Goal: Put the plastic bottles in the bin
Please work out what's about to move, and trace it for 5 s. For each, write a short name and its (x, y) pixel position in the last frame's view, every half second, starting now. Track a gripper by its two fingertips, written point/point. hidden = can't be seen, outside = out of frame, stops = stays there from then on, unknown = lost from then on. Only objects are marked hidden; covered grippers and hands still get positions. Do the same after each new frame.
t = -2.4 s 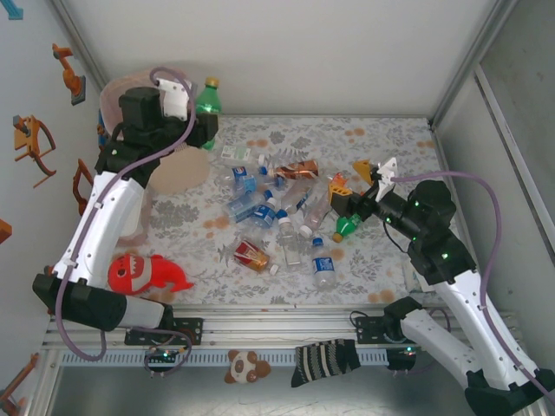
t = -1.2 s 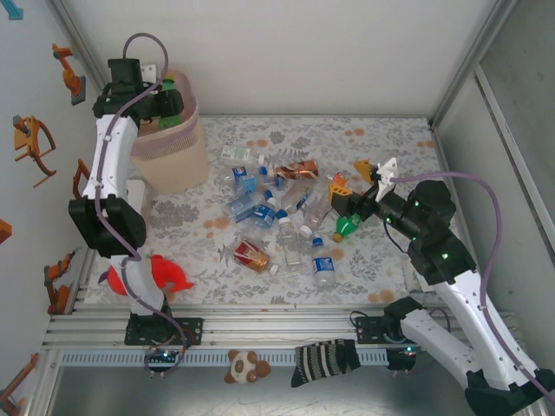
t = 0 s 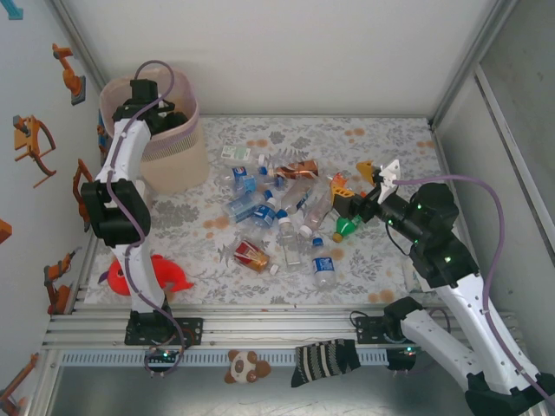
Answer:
green bottle with yellow cap: (350, 218) (350, 218) (350, 218) (350, 218) (350, 218) (350, 218) (350, 218) (350, 218) (351, 218) (355, 216) (359, 205)
robot's left gripper: (164, 136)/(181, 129) (151, 138)/(170, 130) (149, 140)/(171, 131) (140, 121)/(164, 110) (146, 102)/(169, 95) (212, 132)/(233, 138) (221, 149)/(241, 155) (218, 152)/(239, 157) (220, 159)/(241, 163) (221, 160)/(242, 164) (222, 151)/(243, 155)
robot's right gripper: (333, 185)/(357, 167) (333, 185)/(357, 167) (333, 184)/(356, 166) (332, 175)/(356, 160) (336, 164)/(363, 158) (354, 168)/(376, 175) (353, 187)/(373, 197) (353, 201)/(373, 213) (344, 211)/(364, 224) (343, 220)/(358, 231) (351, 207)/(366, 215)

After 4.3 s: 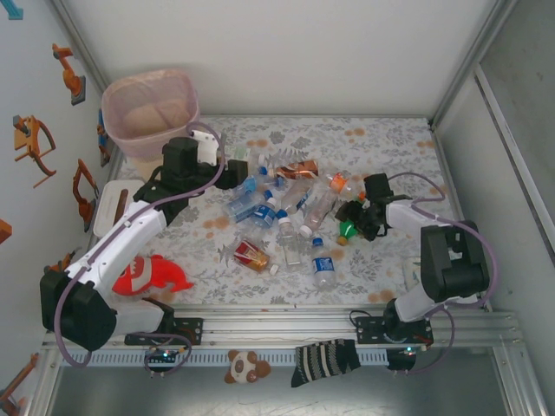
green bottle with yellow cap: (353, 219) (358, 210) (351, 186) (333, 168) (313, 169) (306, 168) (304, 167) (287, 160) (223, 129) (173, 109) (144, 105)
robot's left gripper: (221, 160)/(242, 164) (222, 157)/(242, 161) (236, 149)/(254, 155) (269, 146)/(280, 162) (298, 153)/(303, 177) (310, 162)/(312, 181) (310, 163)/(312, 180) (292, 152)/(298, 166) (220, 113)/(237, 122) (146, 87)/(168, 89) (122, 87)/(144, 88)
robot's right gripper: (342, 219)/(359, 232) (347, 217)/(360, 226) (344, 188)/(359, 190) (318, 182)/(329, 172) (299, 187)/(307, 171) (296, 186)/(305, 169) (297, 186)/(307, 169) (306, 186)/(325, 160) stops

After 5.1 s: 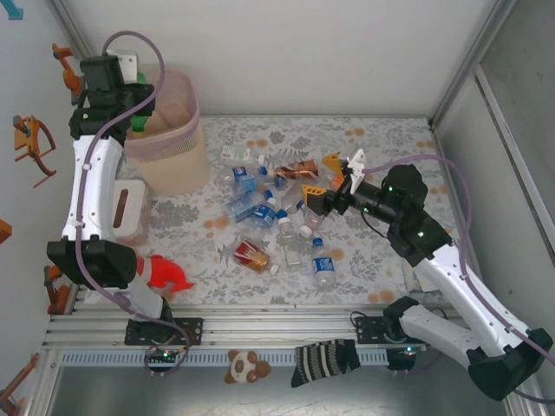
robot's left gripper: (121, 89)/(142, 91) (120, 113)/(139, 113) (135, 134)/(152, 133) (142, 143)/(158, 141) (147, 153)/(168, 149) (137, 134)/(163, 130) (136, 118)/(163, 113) (167, 129)/(193, 129) (219, 184)/(241, 187) (248, 211)/(267, 216) (252, 222)/(269, 229)

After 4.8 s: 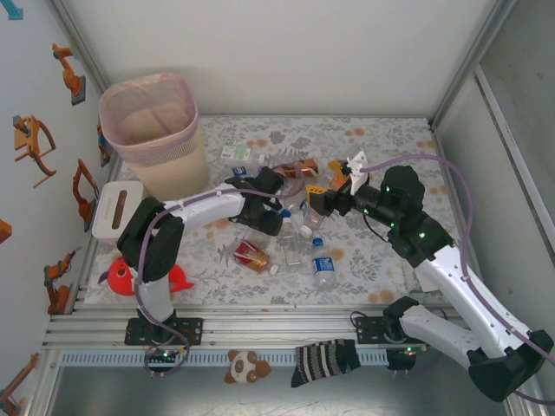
blue-label bottle with white cap: (263, 221) (263, 221) (263, 221) (265, 208) (254, 168) (215, 118) (173, 91) (159, 100) hidden hidden hidden
robot's left gripper: (251, 221)/(269, 228) (251, 221)/(270, 229) (252, 223)/(269, 231) (253, 207)/(271, 214) (245, 164)/(262, 170) (202, 118)/(222, 121) (151, 89)/(171, 88) (152, 115)/(169, 109) (154, 139)/(170, 133) (154, 152)/(173, 146) (152, 143)/(175, 135)

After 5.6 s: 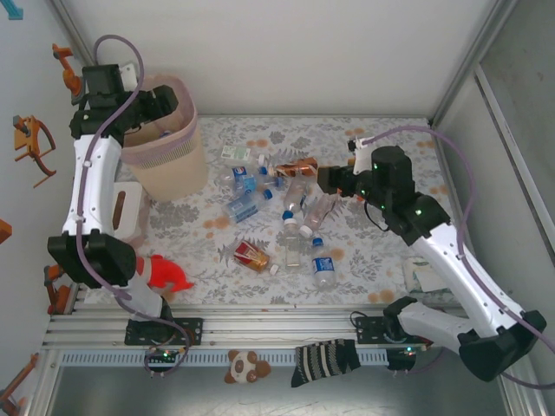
clear bottle with white label: (319, 210) (319, 210) (319, 210) (319, 210) (320, 207) (325, 197) (326, 180) (314, 167) (306, 161) (280, 142) (253, 122)
robot's left gripper: (146, 107)/(170, 98) (185, 117)/(208, 114) (224, 145)/(243, 145) (235, 148)/(254, 148) (244, 152)/(262, 152) (247, 151)/(263, 151) (268, 149)/(281, 156) (298, 160)/(301, 177) (301, 167)/(299, 178) (293, 168)/(293, 179) (238, 126)/(248, 132)
robot's right gripper: (323, 168)/(349, 163) (332, 182)/(355, 187) (331, 186)/(348, 199) (324, 192)/(338, 205) (329, 193)/(337, 201) (337, 178)/(346, 185) (325, 155)/(335, 156) (317, 146)/(322, 137) (318, 148)/(320, 137) (322, 158)/(331, 140) (325, 160)/(338, 142)

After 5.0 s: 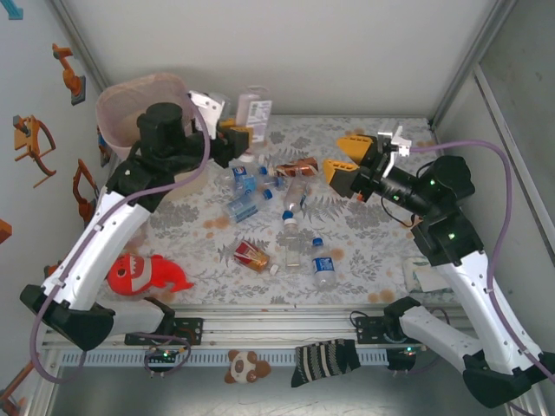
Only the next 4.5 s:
clear bottle with white label: (253, 122) (164, 101) (133, 108) hidden hidden hidden hidden hidden hidden hidden
robot's left gripper: (236, 125)/(246, 131) (141, 97)/(154, 97) (116, 110)/(128, 107) (121, 135)/(132, 132) (132, 148)/(143, 146) (137, 152)/(153, 146) (138, 137)/(159, 128) (145, 122)/(166, 114) (156, 117)/(176, 113) (163, 116)/(182, 114)
robot's right gripper: (325, 160)/(338, 142) (322, 160)/(335, 143) (321, 159)/(334, 143) (321, 159)/(334, 143) (320, 160)/(333, 144) (321, 162)/(334, 146) (321, 161)/(334, 145) (318, 160)/(332, 147) (315, 199)/(328, 181) (314, 215)/(330, 208)

